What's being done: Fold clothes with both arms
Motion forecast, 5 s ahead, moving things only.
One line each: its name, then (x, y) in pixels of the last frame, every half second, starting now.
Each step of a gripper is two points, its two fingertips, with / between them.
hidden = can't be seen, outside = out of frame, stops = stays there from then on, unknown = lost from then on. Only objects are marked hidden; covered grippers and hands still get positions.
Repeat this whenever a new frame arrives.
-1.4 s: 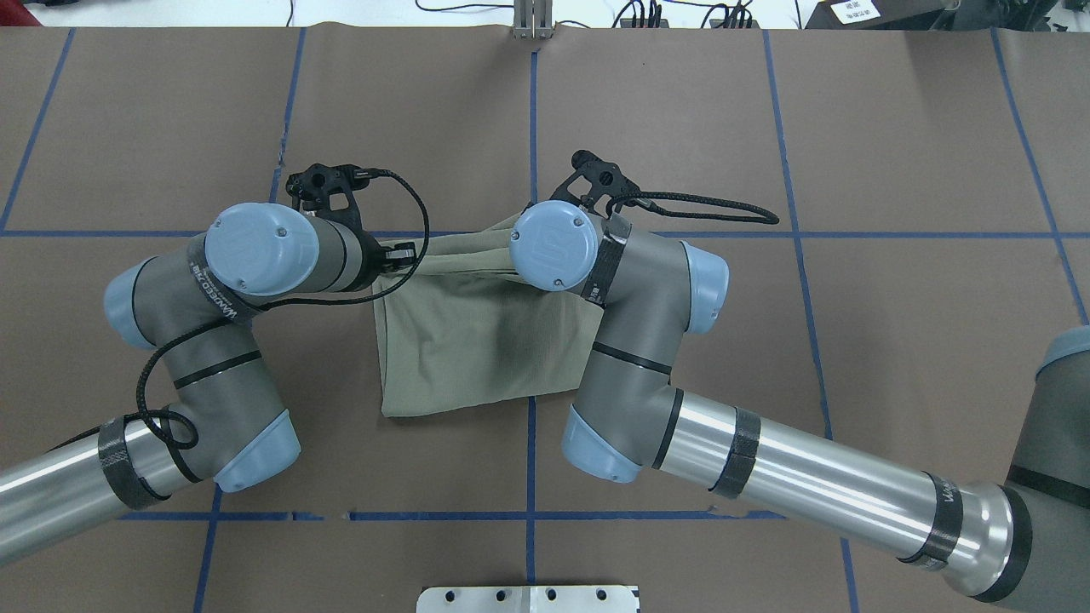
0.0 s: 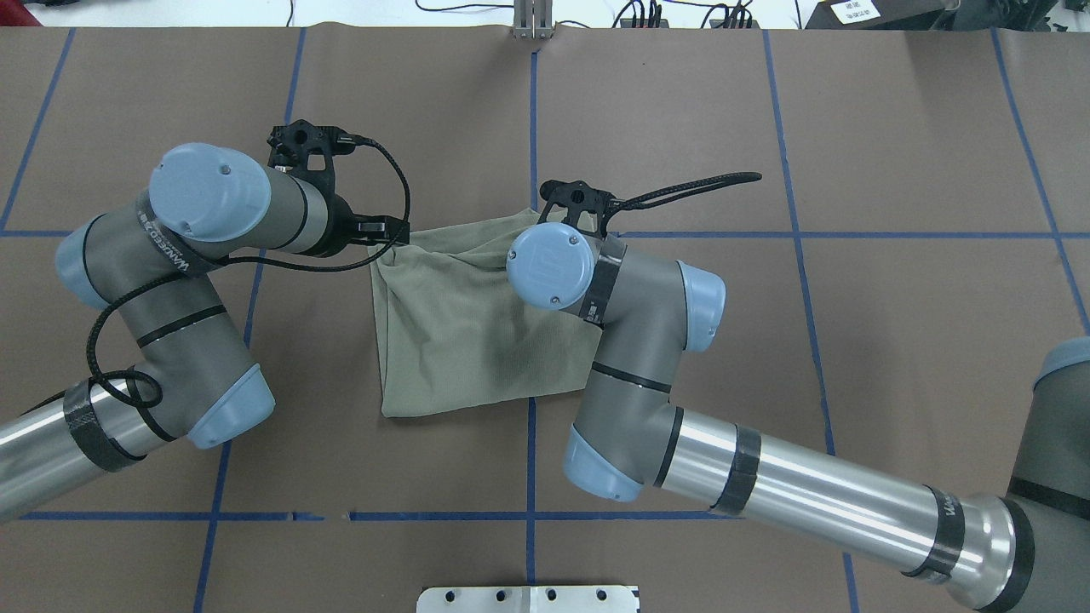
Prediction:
robot's left gripper: (339, 235)/(400, 238) (340, 236)/(401, 238) (343, 233)/(405, 236) (291, 224)/(355, 234) (29, 157)/(97, 186) outside outside outside outside outside outside
robot's right gripper: (539, 266)/(598, 279) (574, 207)/(630, 221) (604, 166)/(661, 177) (694, 152)/(761, 150) (940, 160)/(1010, 145) outside outside stops

